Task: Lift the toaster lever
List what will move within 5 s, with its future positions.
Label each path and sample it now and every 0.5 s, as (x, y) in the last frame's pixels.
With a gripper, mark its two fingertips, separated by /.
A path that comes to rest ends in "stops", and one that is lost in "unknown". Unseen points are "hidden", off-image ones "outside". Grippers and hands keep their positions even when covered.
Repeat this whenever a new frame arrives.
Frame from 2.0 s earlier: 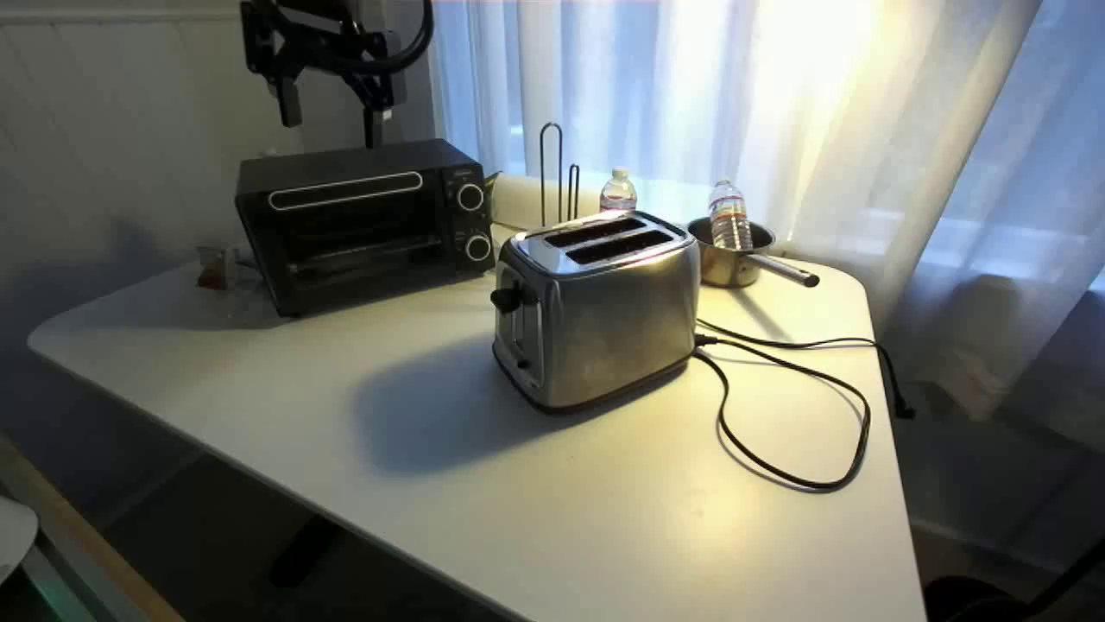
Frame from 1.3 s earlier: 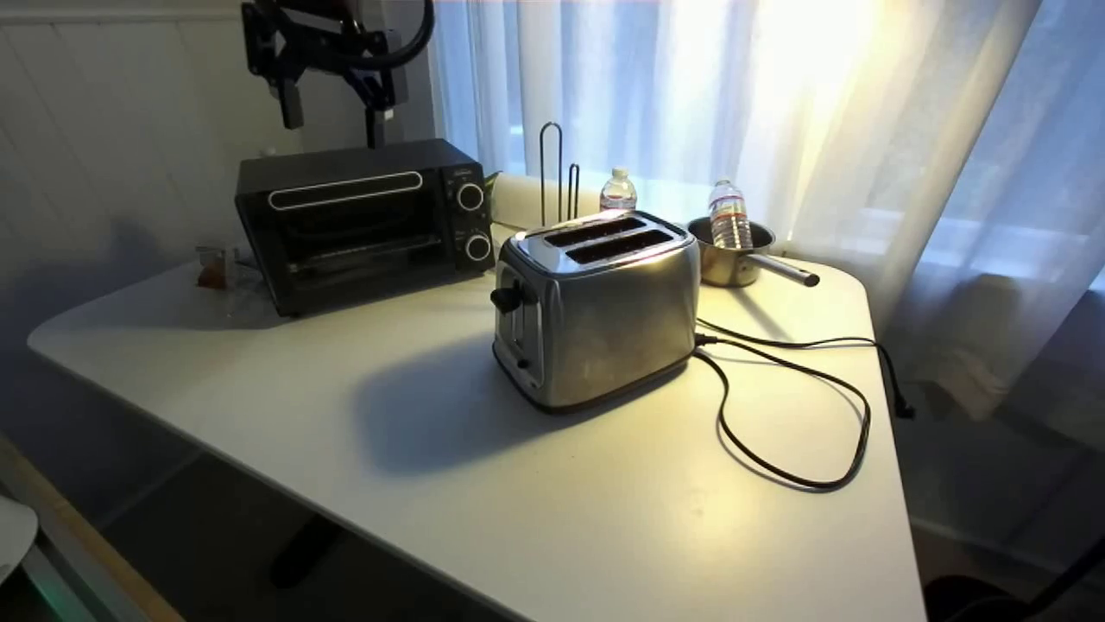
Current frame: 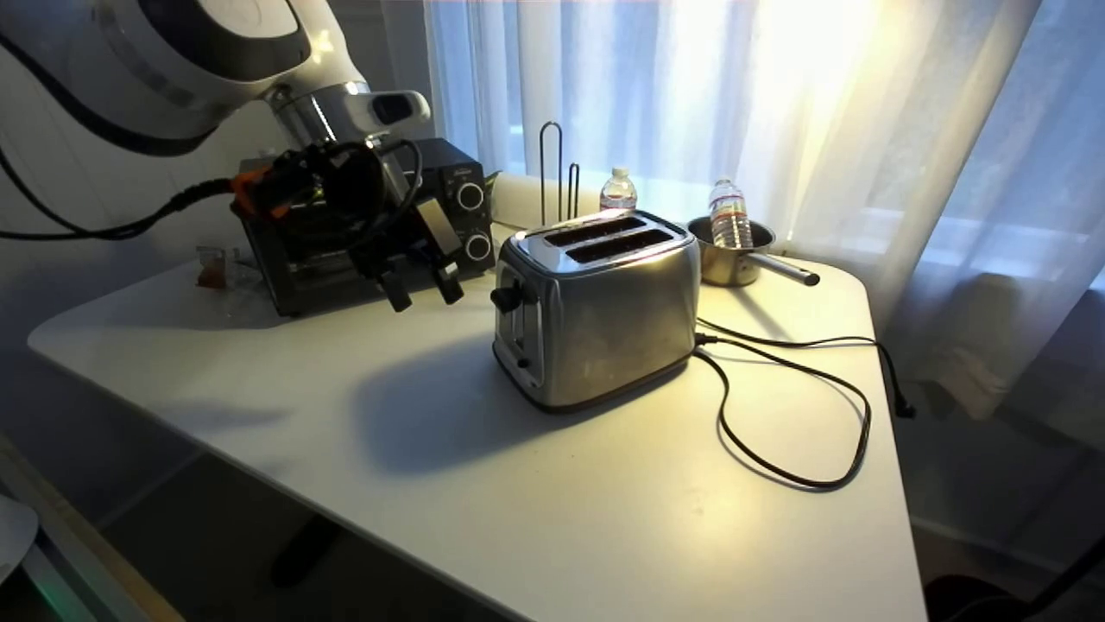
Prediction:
gripper: (455, 299)/(408, 308) (456, 296)/(410, 306) (463, 282)/(431, 308) (467, 296)/(457, 310) (475, 295)/(475, 296) (489, 289)/(489, 290) (494, 299)/(494, 299) stops

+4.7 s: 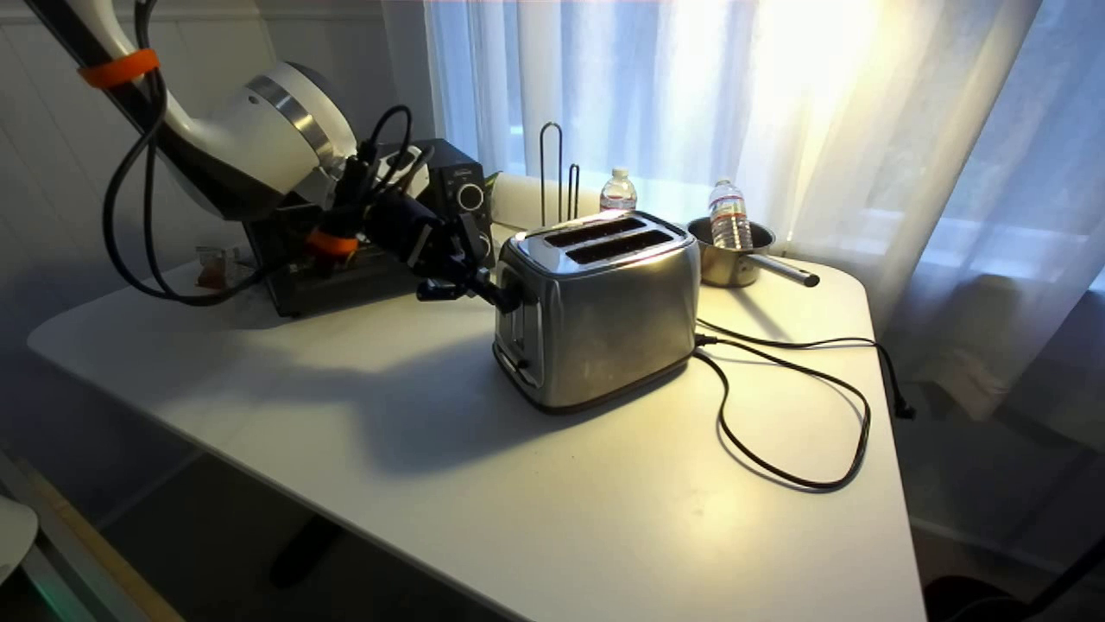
gripper: (499, 296)/(499, 296) (498, 301)/(497, 301) (499, 299)/(499, 299) (499, 298)/(499, 299) (500, 297)/(500, 297) (509, 278)/(509, 279) (513, 276)/(513, 276) (509, 285)/(509, 285) (503, 295)/(503, 295) (484, 314)/(483, 314) (435, 318)/(434, 318)

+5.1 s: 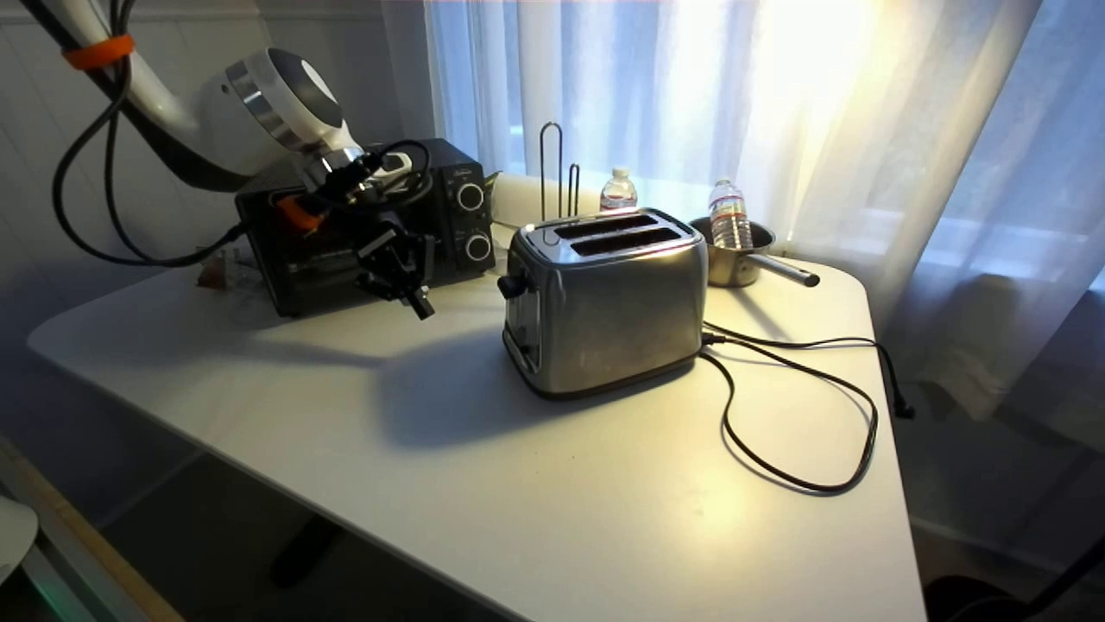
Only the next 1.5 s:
gripper: (429, 315)/(429, 315) (399, 255)/(398, 255) (379, 154)/(379, 154) (377, 35)/(367, 49)

